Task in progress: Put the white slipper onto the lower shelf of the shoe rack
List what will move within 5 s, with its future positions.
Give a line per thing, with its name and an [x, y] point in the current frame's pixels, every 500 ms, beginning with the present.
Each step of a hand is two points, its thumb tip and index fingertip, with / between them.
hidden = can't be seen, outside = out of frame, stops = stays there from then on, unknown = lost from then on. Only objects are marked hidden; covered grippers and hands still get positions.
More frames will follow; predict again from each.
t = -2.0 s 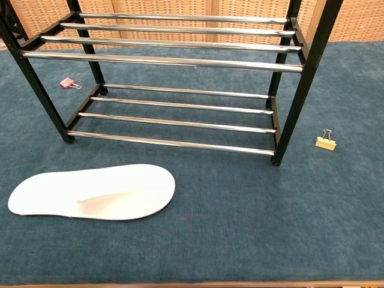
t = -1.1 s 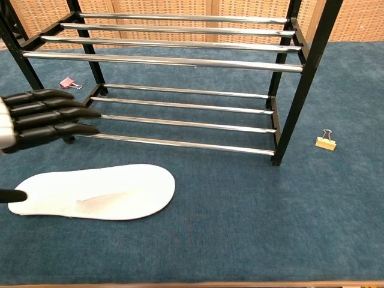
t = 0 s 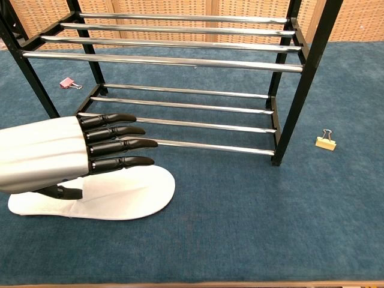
white slipper: [94, 193] [94, 193] [94, 194] [70, 197] [66, 177] [74, 163] [84, 148] [94, 133] [95, 121] [106, 116] [108, 112]
silver and black robot hand: [88, 193]/[154, 162] [99, 190]/[156, 173] [107, 197]/[142, 196] [103, 185]/[109, 194] [91, 164]/[101, 173] [114, 142]/[123, 148] [124, 120]/[130, 130] [130, 105]/[134, 116] [129, 92]/[132, 106] [137, 87]/[140, 101] [137, 83]/[140, 97]

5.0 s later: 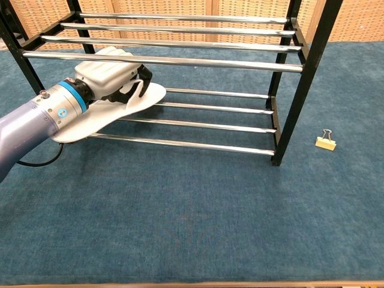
white slipper: [108, 112] [101, 110] [111, 118] [112, 121] stops
silver and black robot hand: [137, 83]/[140, 97] [131, 82]/[133, 96] [127, 90]/[139, 92] [127, 94]/[141, 91] [125, 94]/[143, 80] [127, 98]/[152, 67] [130, 104]/[156, 71] [129, 105]/[154, 71] [129, 113]/[157, 77] [121, 134]/[156, 96] [95, 167]/[144, 128]

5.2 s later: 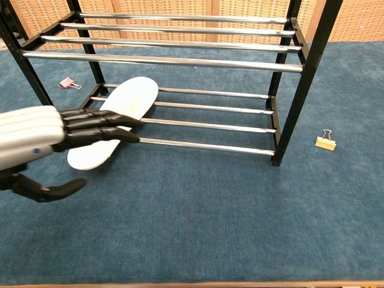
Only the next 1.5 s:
silver and black robot hand: [85, 181]/[139, 140] [0, 150]/[23, 95] outside outside

